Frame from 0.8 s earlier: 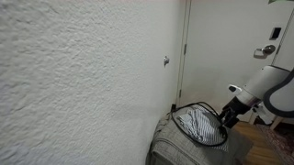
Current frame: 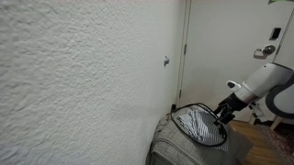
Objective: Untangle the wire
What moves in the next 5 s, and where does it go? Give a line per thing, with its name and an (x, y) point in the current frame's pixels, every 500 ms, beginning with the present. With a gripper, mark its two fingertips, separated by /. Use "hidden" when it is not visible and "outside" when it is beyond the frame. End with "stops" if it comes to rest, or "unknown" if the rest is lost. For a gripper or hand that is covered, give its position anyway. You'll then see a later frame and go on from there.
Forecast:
black power cord: (200, 124) (201, 124) (201, 124) (202, 120) (203, 112) (208, 98) (221, 81) (232, 74) (235, 74) (238, 77) (240, 79)
gripper: (215, 113)/(216, 124) (213, 115)/(213, 121) (212, 116)/(212, 117) (215, 98)/(215, 99) (222, 84)/(222, 85) (231, 66)/(231, 67) (259, 35)/(258, 36) (283, 21)/(282, 23) outside outside outside

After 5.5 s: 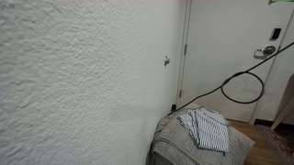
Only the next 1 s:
black power cord: (242, 82) (240, 78) (238, 74)
gripper: outside outside (285, 26)/(284, 26)

